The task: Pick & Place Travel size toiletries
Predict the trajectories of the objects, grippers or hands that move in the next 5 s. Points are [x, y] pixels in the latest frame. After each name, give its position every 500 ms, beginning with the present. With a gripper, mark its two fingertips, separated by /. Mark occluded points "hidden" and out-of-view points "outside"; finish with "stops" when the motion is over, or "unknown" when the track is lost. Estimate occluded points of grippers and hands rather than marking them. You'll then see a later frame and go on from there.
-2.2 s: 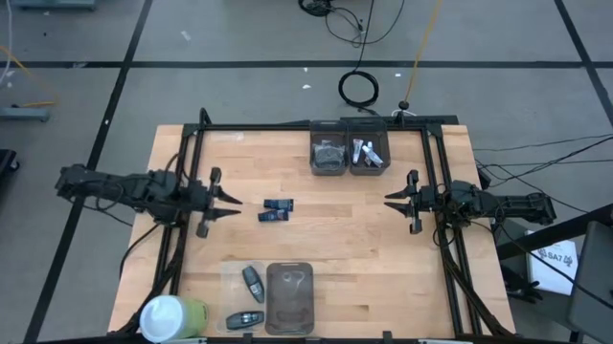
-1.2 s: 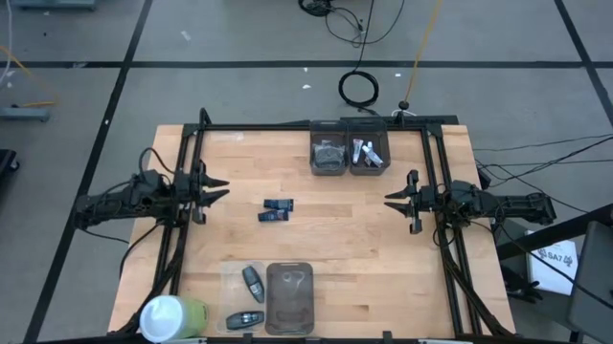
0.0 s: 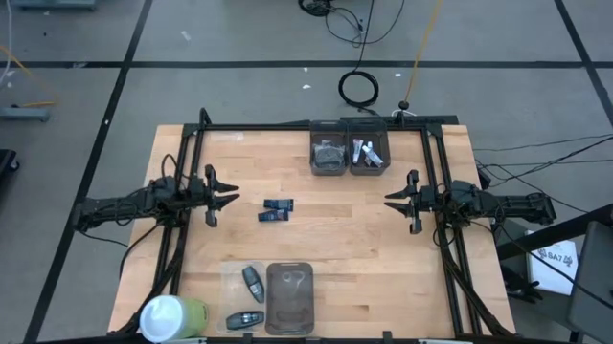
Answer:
robot's left gripper: [240, 188]/[241, 194] [240, 188]/[241, 194] [234, 177]/[234, 183] [236, 177]/[237, 182] [260, 192]/[263, 200] [272, 206]/[276, 224] [270, 210]/[274, 227] [271, 214]/[274, 230] [272, 219]/[273, 226] [274, 215]/[276, 223] [278, 212]/[279, 217]

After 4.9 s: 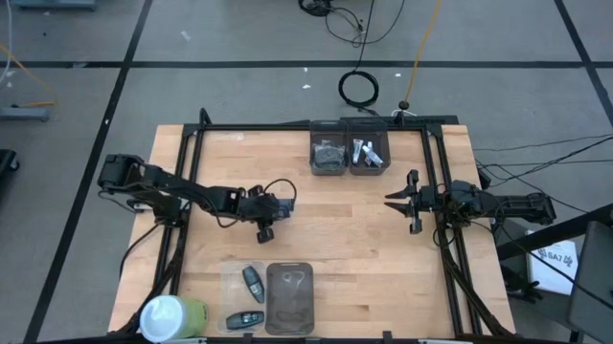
dark blue toiletry tube: [276, 212] [281, 227] [286, 256] [292, 272] [292, 278] [292, 281] stops
robot's left gripper: [277, 213]/[278, 218] [290, 222]/[290, 227] [290, 258]/[288, 264] [295, 273]/[293, 278] [294, 278]/[293, 283] [296, 277]/[295, 284] [297, 274]/[294, 289] [295, 245]/[291, 259] [278, 184]/[285, 200] [276, 190]/[281, 207] [273, 197]/[277, 213]

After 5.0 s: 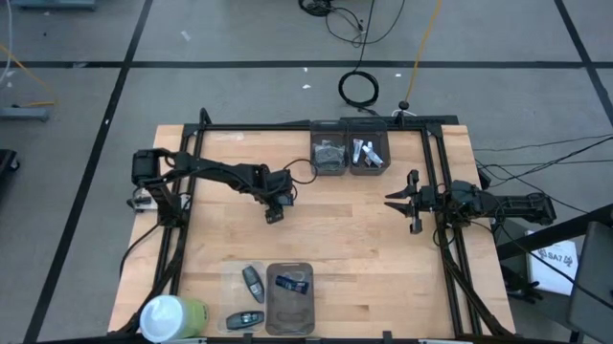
dark blue toiletry tube: [280, 202] [282, 202] [283, 201] [285, 201] [289, 201] [293, 202] [295, 209] [297, 220] [298, 233] [294, 250] [288, 266]
robot's left gripper: [273, 197]/[277, 213] [273, 203]/[276, 212] [276, 201]/[278, 207] [280, 201]/[281, 206] [285, 201]/[287, 207] [290, 199]/[291, 205] [295, 205]/[296, 212] [298, 216]/[298, 223] [297, 230]/[296, 237] [293, 246]/[291, 253] [286, 264]/[284, 272]

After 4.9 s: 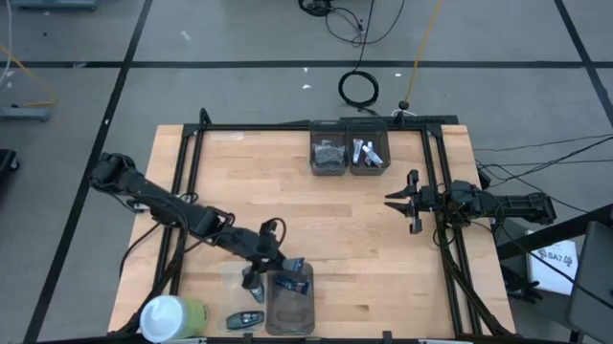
dark blue toiletry tube: [289, 264] [284, 277] [282, 282] [285, 286] [287, 291] [294, 290] [296, 294] [296, 300] [293, 308] [290, 316] [290, 316]
robot's left gripper: [287, 261]/[285, 269] [281, 275]/[278, 283] [282, 279]/[279, 287] [289, 283]/[285, 291] [290, 285]/[286, 294] [293, 284]/[289, 292] [290, 293]/[288, 300] [291, 297]/[289, 304] [295, 294]/[292, 305] [291, 286]/[286, 303] [270, 216]/[264, 238]

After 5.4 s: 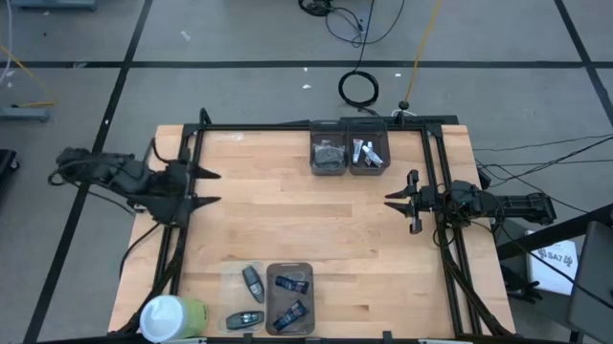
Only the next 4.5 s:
robot's left gripper: [224, 177]/[224, 198] [234, 180]/[236, 198] [233, 176]/[235, 192] [240, 179]/[241, 194] stops

